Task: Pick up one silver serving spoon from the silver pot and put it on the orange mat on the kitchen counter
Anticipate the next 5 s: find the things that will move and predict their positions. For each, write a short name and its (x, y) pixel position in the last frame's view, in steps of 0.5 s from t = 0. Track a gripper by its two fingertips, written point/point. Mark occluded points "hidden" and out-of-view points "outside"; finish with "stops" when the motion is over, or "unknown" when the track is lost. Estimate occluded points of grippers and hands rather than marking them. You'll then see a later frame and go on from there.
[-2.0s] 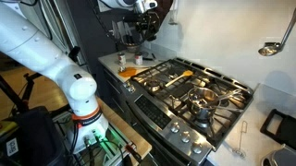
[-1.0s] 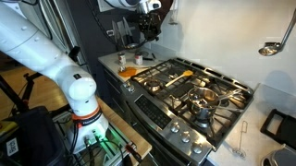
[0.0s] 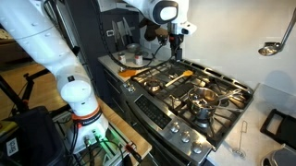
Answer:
gripper: (178, 64)/(174, 57) (187, 78)/(188, 68) (187, 79)/(189, 70) (190, 84)/(197, 78) (196, 96)/(206, 90) (201, 102)/(210, 97) (205, 105)/(211, 102) (207, 107)/(212, 105) (207, 107)/(215, 103) (208, 107)/(216, 102) (208, 108)/(215, 104)

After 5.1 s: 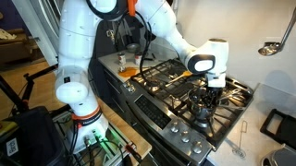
silver serving spoon: (216, 105) (217, 104) (223, 100) (215, 80) (191, 62) (168, 52) (161, 52) (156, 52) (144, 52) (142, 57) (140, 62)
gripper: (209, 108)/(214, 106) (214, 108)/(216, 106) (220, 105)/(222, 103) (215, 87)/(217, 85) (188, 62)/(189, 60) (167, 55)/(167, 54) (165, 55)/(165, 54) (160, 52)/(160, 50) (146, 54)/(146, 53) (143, 62)/(143, 61) (141, 64)/(140, 63)

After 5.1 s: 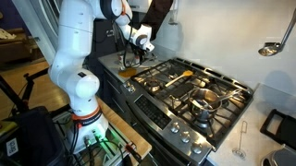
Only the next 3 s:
silver serving spoon: (140, 63) (139, 64) (138, 66) (137, 68) stops
gripper: (141, 64)/(141, 63) (138, 65)/(138, 64) (137, 68)/(136, 67) (137, 70)/(137, 69) (137, 71)/(136, 70) (139, 71)/(136, 68) (142, 66)/(138, 62)

